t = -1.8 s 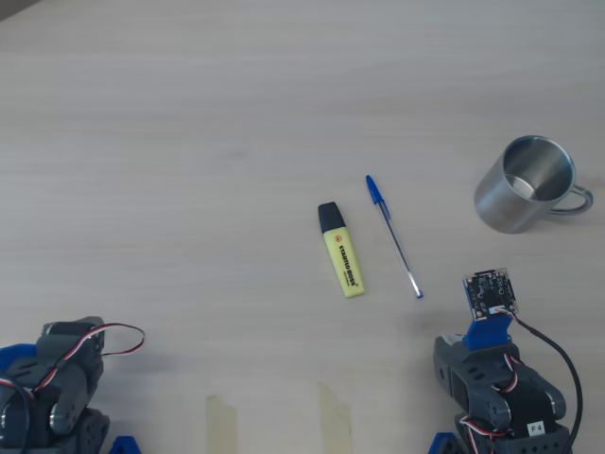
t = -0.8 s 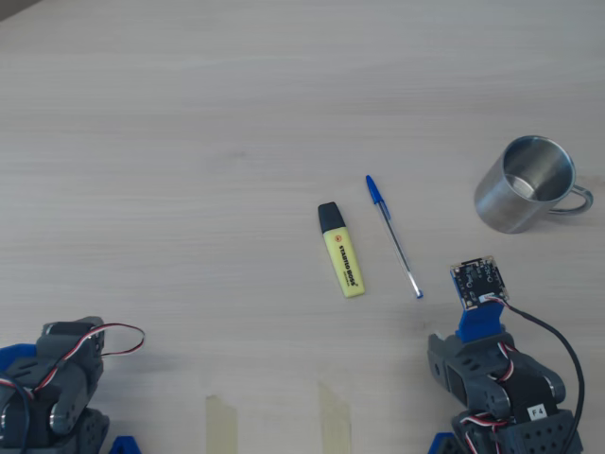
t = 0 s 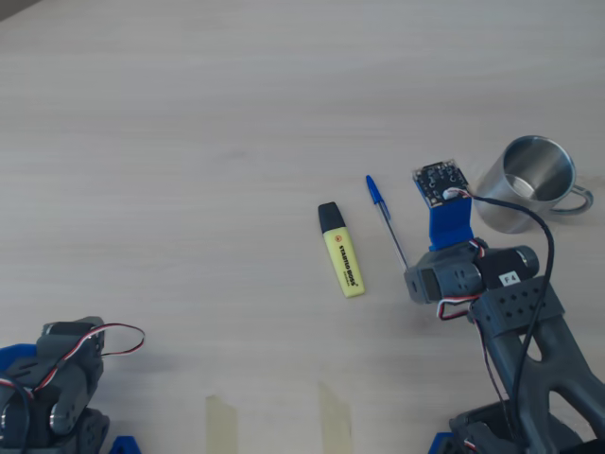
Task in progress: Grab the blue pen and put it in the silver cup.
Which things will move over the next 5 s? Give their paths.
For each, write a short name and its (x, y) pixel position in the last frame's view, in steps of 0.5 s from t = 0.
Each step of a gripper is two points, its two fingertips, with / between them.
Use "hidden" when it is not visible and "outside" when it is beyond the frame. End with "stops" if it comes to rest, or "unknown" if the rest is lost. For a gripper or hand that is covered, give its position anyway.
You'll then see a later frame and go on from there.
blue ballpoint pen: (394, 236) (394, 236) (394, 236) (393, 237) (392, 237) (390, 238) (389, 240) (373, 198) (376, 117) (462, 99) (548, 80)
gripper: (414, 268)/(451, 271) (396, 225)/(432, 228) (382, 228)/(416, 231) (381, 234)/(414, 237) (378, 228)/(411, 231) (382, 227)/(384, 228) (380, 222)/(382, 223) (367, 179)/(369, 179) (378, 101)/(380, 101) (511, 60)/(513, 60) (592, 59)/(594, 60)

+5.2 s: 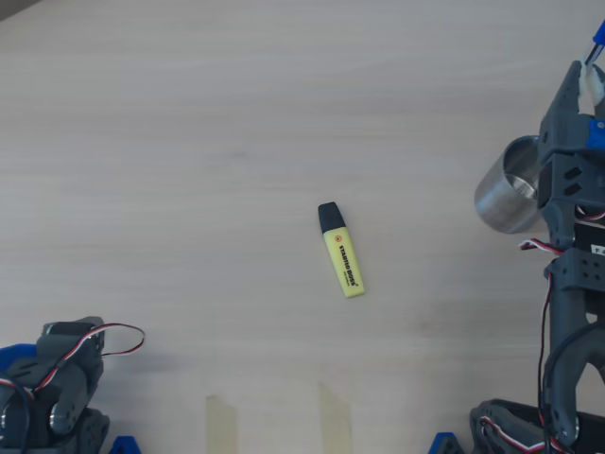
blue ballpoint pen: (582, 73) (593, 104) (585, 121) (573, 141) (558, 165) (546, 177) (539, 165) (537, 156) stops
gripper: (590, 62)/(592, 63) outside (590, 113)/(592, 114) (579, 129)/(581, 130) (566, 150)/(568, 151) (549, 166)/(551, 167) (532, 154)/(560, 170) (521, 148)/(562, 166) (482, 155)/(525, 167) (455, 215)/(500, 223) (448, 265)/(491, 273)

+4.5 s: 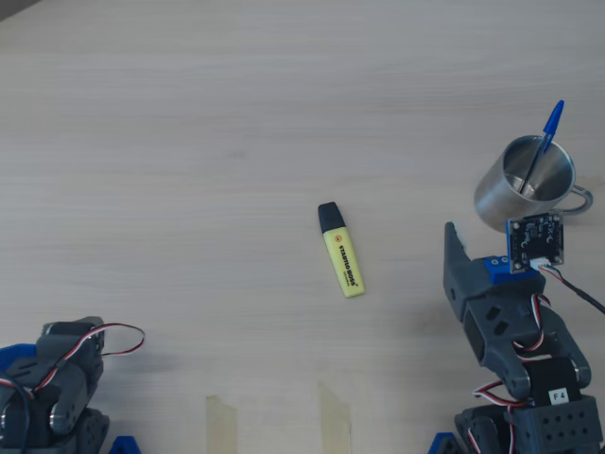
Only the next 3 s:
gripper: (455, 215)/(500, 223) (448, 265)/(491, 273) (442, 297)/(485, 305) (439, 326)/(475, 333) (440, 327)/(442, 327) stops

